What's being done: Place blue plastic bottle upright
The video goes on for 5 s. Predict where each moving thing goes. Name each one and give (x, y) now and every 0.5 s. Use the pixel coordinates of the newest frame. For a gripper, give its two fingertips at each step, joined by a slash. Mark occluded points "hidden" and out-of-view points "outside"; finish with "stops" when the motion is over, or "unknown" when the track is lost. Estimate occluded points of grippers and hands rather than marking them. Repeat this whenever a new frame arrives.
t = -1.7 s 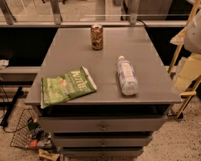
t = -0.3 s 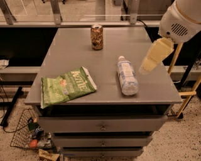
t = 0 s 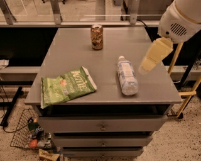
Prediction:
clear plastic bottle with blue label: (128, 76) (128, 76) (128, 76) (128, 76) (128, 76) (128, 76) (126, 76) (126, 73) (128, 63) (129, 54) (129, 45)
robot gripper with yellow fingers: (141, 72)/(159, 33) (131, 67)/(154, 39) (120, 64)/(154, 47) (111, 64)/(150, 54) (105, 66)/(145, 58) (102, 67)/(139, 62) (107, 70)/(134, 66) (112, 69)/(130, 65) (113, 60)/(128, 53) (115, 50)/(127, 42) (117, 39)/(127, 32)

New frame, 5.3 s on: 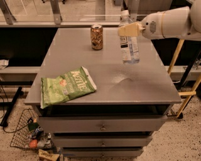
clear plastic bottle with blue label: (129, 39) (129, 37) (129, 37) (129, 40) (130, 42) (130, 44) (129, 47) stops
robot gripper with yellow fingers: (119, 32)/(128, 25) (119, 32)/(129, 25) (119, 32)/(128, 25) (120, 35)/(130, 27) (122, 38)/(132, 30) (123, 40)/(133, 32) (123, 42)/(133, 35) (124, 43)/(134, 35) (124, 43)/(134, 36) (124, 44)/(134, 36) (122, 47)/(135, 36)

